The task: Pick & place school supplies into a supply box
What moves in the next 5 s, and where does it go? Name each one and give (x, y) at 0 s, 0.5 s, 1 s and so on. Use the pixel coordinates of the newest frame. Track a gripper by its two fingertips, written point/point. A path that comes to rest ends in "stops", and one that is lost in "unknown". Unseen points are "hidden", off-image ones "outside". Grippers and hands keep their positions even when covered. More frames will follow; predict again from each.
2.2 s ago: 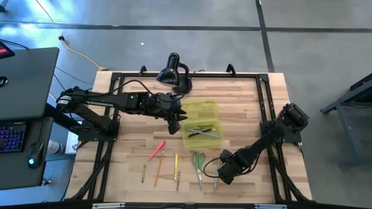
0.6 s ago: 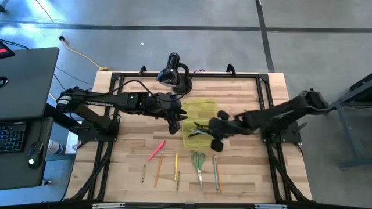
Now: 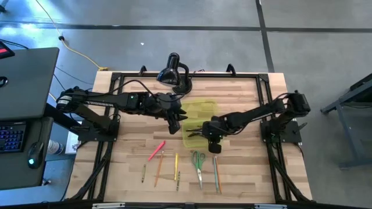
pink highlighter: (156, 151) (156, 151) (156, 151) (156, 151) (156, 151) (156, 151) (156, 151) (156, 151) (156, 151) (156, 151) (164, 147)
robot's left gripper: (186, 113)/(188, 118) (186, 113)/(188, 118) (186, 113)/(188, 118) (186, 113)/(188, 118) (172, 124)/(174, 129) (159, 147)/(162, 151) (154, 149)/(157, 153) (153, 146)/(156, 150) (156, 147)/(159, 151) stops
robot's right gripper: (209, 139)/(209, 138) (208, 139)/(209, 136) (213, 150)/(214, 147) (220, 170)/(221, 166) (220, 171)/(221, 168) (212, 165)/(213, 162) (209, 166)/(210, 163) stops

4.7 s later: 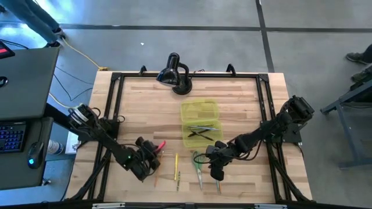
pink highlighter: (156, 151) (169, 145) (182, 139) (194, 132) (197, 136) (200, 139) (202, 142) stops
robot's left gripper: (157, 146)/(160, 149) (158, 145)/(159, 146) (168, 139)/(169, 140) (198, 130)/(199, 132) (207, 133)/(207, 135) (207, 134)/(207, 139) (200, 131)/(201, 137) (169, 142)/(171, 148) (145, 153)/(150, 155) (146, 170)/(148, 170) (146, 175)/(147, 175)
robot's right gripper: (209, 168)/(209, 164) (209, 168)/(209, 165) (208, 168)/(209, 165) (215, 174)/(215, 171) (220, 177)/(220, 173) (220, 176)/(220, 173) (218, 174)/(218, 170) (215, 170)/(216, 166) (212, 167)/(212, 163) stops

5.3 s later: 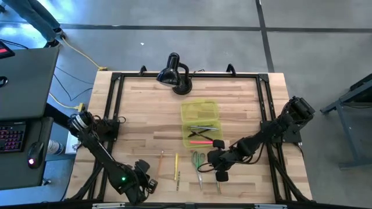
robot's left gripper: (147, 177)/(150, 179) (150, 178)/(151, 179) (144, 179)/(148, 183) (143, 172)/(147, 174) (142, 172)/(146, 174) (143, 169)/(147, 171) (148, 163)/(152, 165) (147, 166)/(151, 169) (149, 168)/(151, 168) (153, 163)/(153, 163) (164, 148)/(165, 148)

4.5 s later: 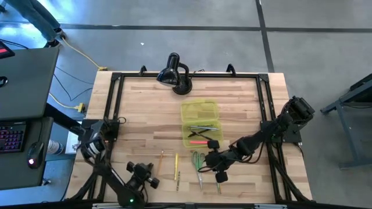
robot's left gripper: (153, 163)/(153, 163) (164, 148)/(165, 148) (202, 132)/(203, 133) (209, 129)/(210, 130) (208, 129)/(210, 133) (213, 126)/(215, 130) (202, 132)/(204, 137) (201, 139)/(203, 145) stops
robot's right gripper: (206, 167)/(205, 163) (206, 167)/(205, 163) (222, 155)/(222, 151) (232, 159)/(232, 155) (230, 164)/(230, 160) (225, 173)/(226, 169) (218, 169)/(220, 166) (217, 167)/(219, 164) (221, 167)/(223, 164) (219, 169)/(220, 166) (215, 171)/(216, 168)

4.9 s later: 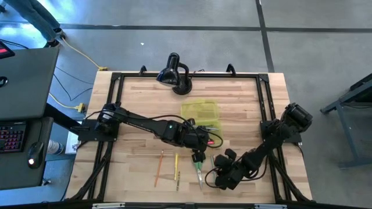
orange pencil: (219, 174) (222, 174) (224, 174) (225, 173) (225, 173) (225, 173) (225, 172) (227, 170) (227, 170) (230, 165) (234, 157)
robot's right gripper: (215, 171)/(216, 168) (214, 174)/(215, 170) (220, 175)/(220, 174) (228, 182)/(228, 179) (221, 174)/(223, 171) (222, 170)/(224, 168) (224, 168)/(225, 166) (226, 167)/(226, 166) (226, 169)/(226, 167) (224, 167)/(226, 162) (227, 171)/(228, 166)

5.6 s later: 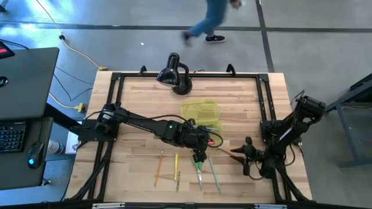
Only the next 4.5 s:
orange pencil: (233, 156) (232, 156) (233, 156) (233, 159) (229, 163) (228, 166) hidden hidden hidden hidden
robot's right gripper: (230, 157)/(231, 152) (229, 156)/(230, 152) (227, 154)/(228, 150) (224, 154)/(225, 152) (222, 168)/(222, 168) (209, 148)/(209, 148) (199, 135)/(199, 135) (197, 131)/(198, 131) (195, 134)/(195, 133) (195, 136)/(195, 132)

